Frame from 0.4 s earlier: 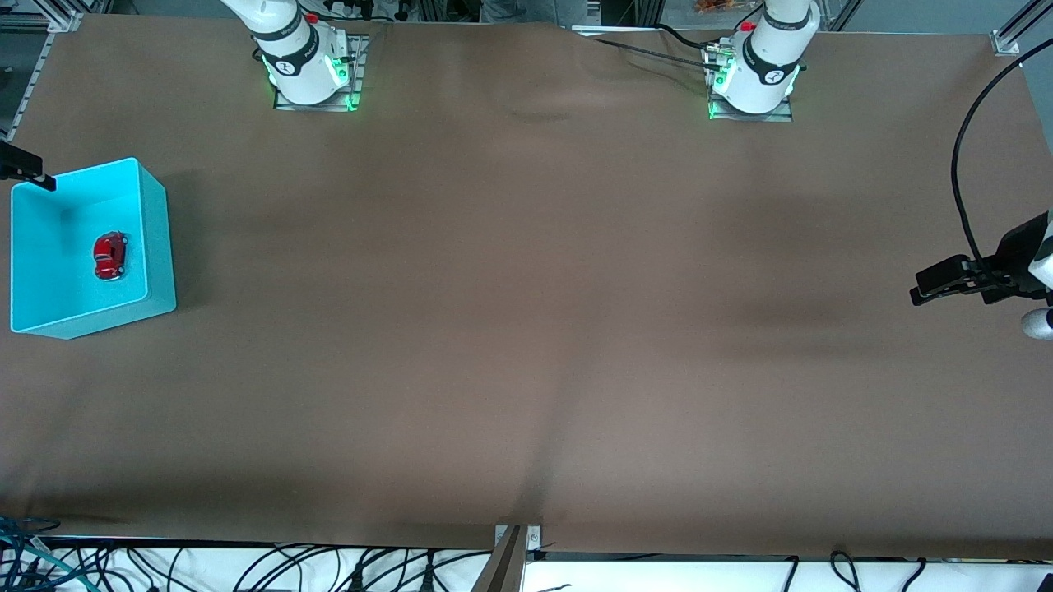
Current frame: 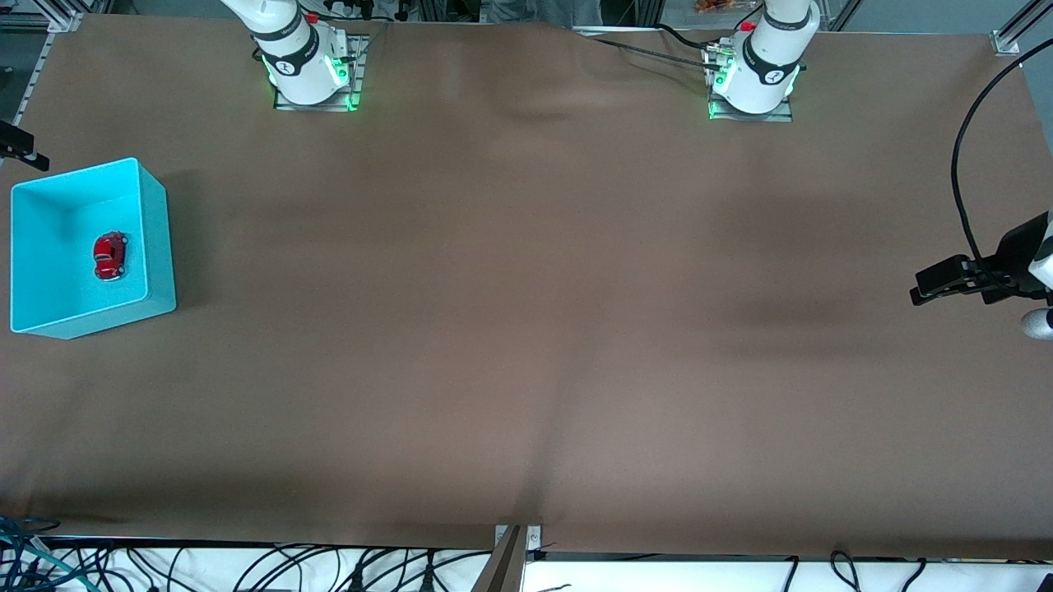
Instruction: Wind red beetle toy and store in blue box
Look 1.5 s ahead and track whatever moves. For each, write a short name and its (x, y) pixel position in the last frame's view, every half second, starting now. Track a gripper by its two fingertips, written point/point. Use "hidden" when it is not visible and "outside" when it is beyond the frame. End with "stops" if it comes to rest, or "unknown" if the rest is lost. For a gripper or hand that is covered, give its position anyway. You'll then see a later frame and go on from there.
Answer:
left gripper: (48, 168)/(35, 150) (102, 173)/(90, 155) (153, 190)/(146, 173) (176, 206)/(172, 190)

